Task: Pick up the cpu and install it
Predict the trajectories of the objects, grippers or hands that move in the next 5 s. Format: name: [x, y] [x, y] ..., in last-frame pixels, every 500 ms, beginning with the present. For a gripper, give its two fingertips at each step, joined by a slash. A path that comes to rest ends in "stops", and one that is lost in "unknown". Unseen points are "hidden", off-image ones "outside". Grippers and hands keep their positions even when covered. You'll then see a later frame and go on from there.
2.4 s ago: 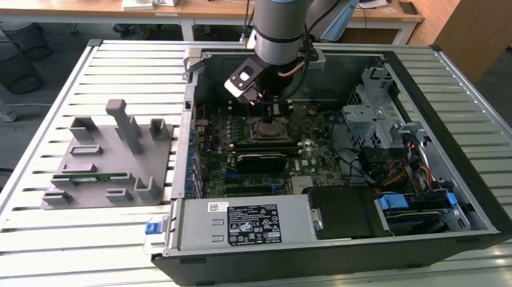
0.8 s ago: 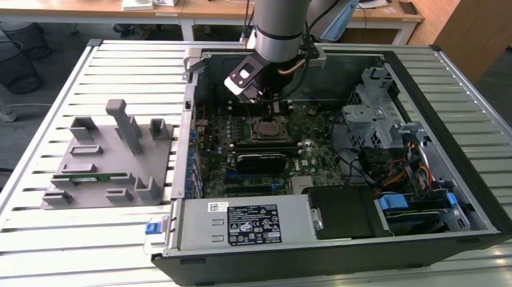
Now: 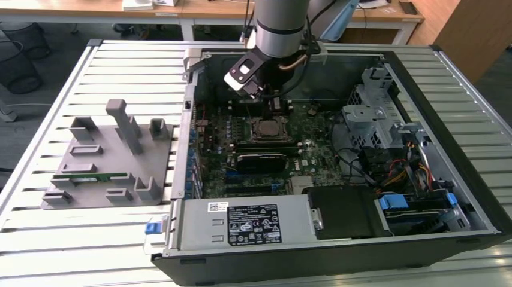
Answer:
gripper: [267, 121]/[267, 121] [267, 118]/[267, 118] [268, 114]/[267, 114] stops

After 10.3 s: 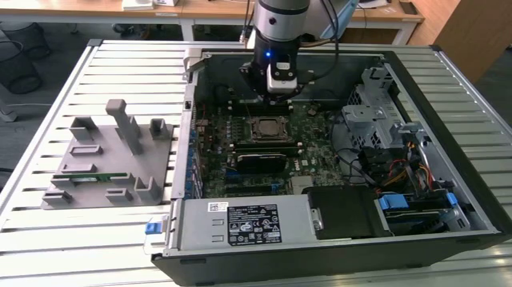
gripper: [266, 113]/[266, 113] [266, 113]/[266, 113] [266, 112]/[266, 112] [266, 111]/[266, 111] [267, 111]/[267, 111] [267, 111]/[267, 111] [267, 112]/[267, 112] [267, 112]/[266, 112] [266, 112]/[265, 112] [258, 112]/[257, 112] [250, 112]/[249, 112]

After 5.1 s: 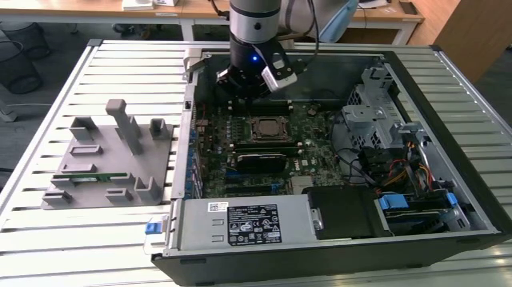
thin metal CPU socket lever: [248, 112] [248, 112] [248, 112] [248, 112] [248, 112] [248, 112] [248, 112] [249, 111] [254, 111] [263, 111] [265, 111]
gripper: [248, 112]/[248, 112] [244, 112]/[244, 112] [241, 111]/[241, 111] [239, 109]/[239, 109] [239, 107]/[238, 107] [238, 105]/[238, 105] [238, 104]/[238, 104] [241, 104]/[240, 104] [246, 104]/[246, 104] [252, 104]/[252, 104] [254, 103]/[254, 103]

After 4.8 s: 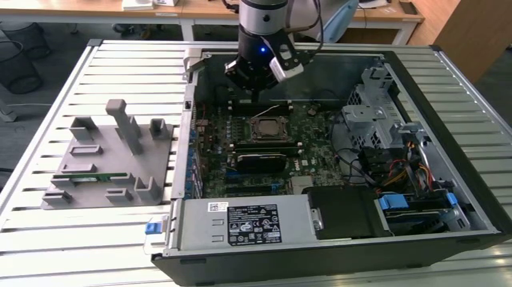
gripper: [254, 104]/[254, 104] [254, 102]/[254, 102] [255, 103]/[254, 103] [258, 104]/[257, 104] [258, 104]/[258, 104] [259, 105]/[258, 105] [261, 106]/[261, 106] [263, 106]/[263, 106] [265, 106]/[265, 106] stops

